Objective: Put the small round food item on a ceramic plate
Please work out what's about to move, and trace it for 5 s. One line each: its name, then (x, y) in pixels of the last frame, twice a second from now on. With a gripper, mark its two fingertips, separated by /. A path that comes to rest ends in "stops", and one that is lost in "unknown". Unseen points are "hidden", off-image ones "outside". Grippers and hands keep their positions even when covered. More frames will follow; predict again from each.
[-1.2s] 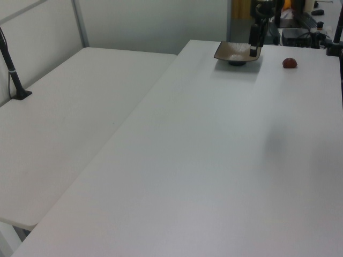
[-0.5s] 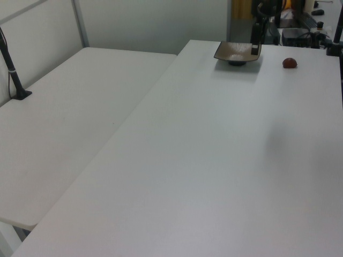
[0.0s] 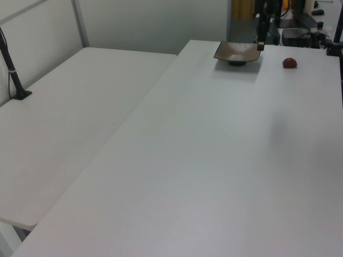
small round reddish-brown food item: (290, 63) (290, 63) (290, 63) (290, 63) (290, 63) (290, 63) (290, 62) (283, 54) (269, 46) (256, 45) (245, 51)
gripper: (263, 37)/(261, 50) (273, 25)/(275, 39) (283, 24)/(283, 38) (289, 37)/(289, 50) (287, 50)/(287, 63) (285, 62)/(285, 70) (284, 65)/(285, 67) (279, 55)/(278, 57) (264, 42)/(262, 44) (251, 44)/(249, 45) (243, 43)/(240, 45)

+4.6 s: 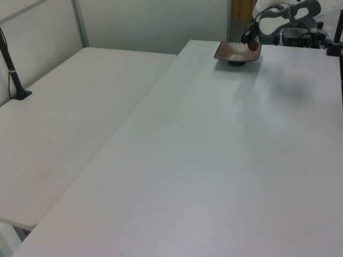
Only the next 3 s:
small round reddish-brown food item: (252, 45) (242, 54) (238, 55) stops
gripper: (248, 42)/(246, 44) (245, 43)/(239, 45) (250, 39)/(235, 44) (254, 41)/(240, 48) (266, 43)/(254, 52) (273, 50)/(262, 61) (265, 51)/(257, 62)

